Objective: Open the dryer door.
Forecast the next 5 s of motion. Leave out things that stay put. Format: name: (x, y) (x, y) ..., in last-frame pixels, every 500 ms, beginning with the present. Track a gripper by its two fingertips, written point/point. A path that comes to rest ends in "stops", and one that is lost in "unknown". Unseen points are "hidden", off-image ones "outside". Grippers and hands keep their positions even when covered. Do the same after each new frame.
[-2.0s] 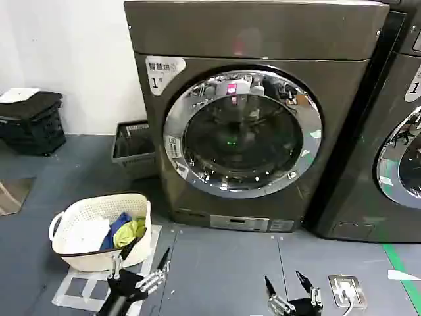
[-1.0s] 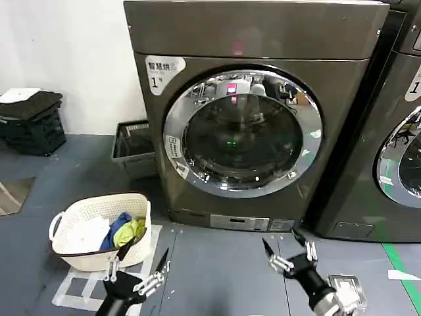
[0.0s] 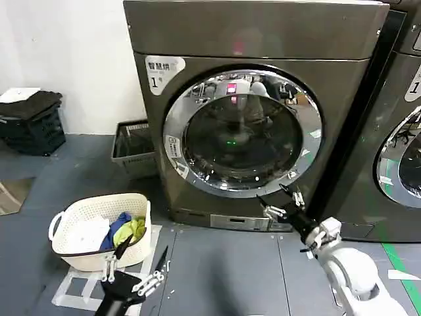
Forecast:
round chrome and glass dryer door: (243, 134) (243, 134) (243, 134) (243, 134) (243, 134) (243, 134) (243, 134) (243, 134) (241, 135) (240, 140) (241, 146)
left gripper: (133, 234)/(168, 246) (133, 234)/(168, 245) (133, 234)/(168, 245) (134, 234)/(169, 246) (133, 234)/(169, 245) (132, 234)/(168, 245) (132, 234)/(167, 245) (130, 233)/(165, 244) (130, 232)/(164, 244) (122, 223)/(155, 235) (114, 212)/(144, 225)
right gripper: (256, 195)/(280, 184) (245, 184)/(266, 172) (232, 175)/(253, 163) (218, 166)/(239, 154) (204, 162)/(225, 150) (189, 159)/(210, 147) (174, 157)/(195, 144) (167, 158)/(187, 144) (163, 163)/(181, 148) (164, 177)/(181, 158) (167, 194)/(183, 170)

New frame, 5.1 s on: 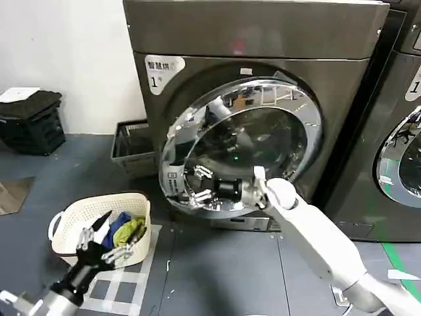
round chrome and glass dryer door: (241, 147) (244, 159) (249, 167) (256, 171) (269, 180) (282, 196) (356, 212) (388, 211) (393, 209) (394, 207) (395, 205)
left gripper: (112, 210)/(141, 223) (116, 192)/(143, 205) (138, 181)/(160, 199) (174, 180)/(191, 206) (207, 185)/(221, 217) (233, 191)/(250, 223) (249, 202)/(268, 235) (284, 214)/(298, 252) (324, 223)/(336, 262) (364, 230)/(374, 270) (405, 238)/(413, 278)
right gripper: (168, 197)/(184, 172) (190, 224)/(196, 192) (216, 243)/(213, 207) (254, 249)/(246, 213) (296, 256)/(296, 221) (332, 262)/(343, 232) outside outside outside outside outside

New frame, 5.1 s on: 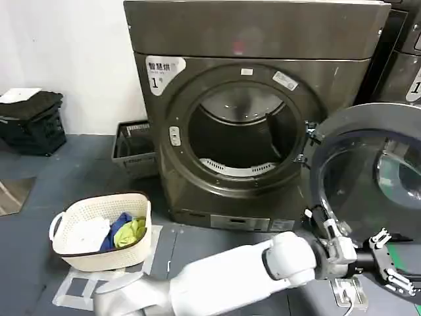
round chrome and glass dryer door: (395, 204) (395, 200) (395, 197) (395, 191) (392, 181) (389, 174) stops
left gripper: (413, 240)/(420, 279) (386, 224)/(399, 258) (359, 209)/(378, 237) (357, 189)/(377, 217) (361, 173)/(381, 201) (372, 178)/(394, 207) (379, 190)/(401, 226) (361, 196)/(383, 236) (301, 193)/(321, 229) (240, 189)/(259, 223) (182, 182)/(195, 215)

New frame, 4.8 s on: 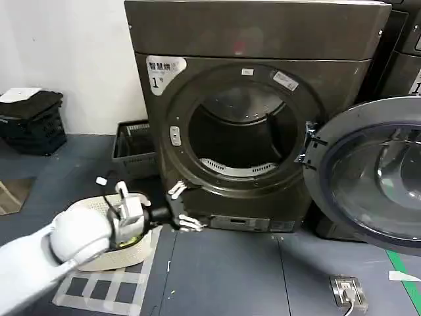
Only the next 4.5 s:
left gripper: (202, 186)/(216, 217) (159, 177)/(166, 207) (135, 173)/(130, 197) (125, 177)/(112, 196) (115, 181)/(94, 195) (101, 185)/(78, 200) (92, 196)/(66, 211) (93, 207)/(66, 222) (98, 206)/(72, 221) (99, 207)/(73, 222)

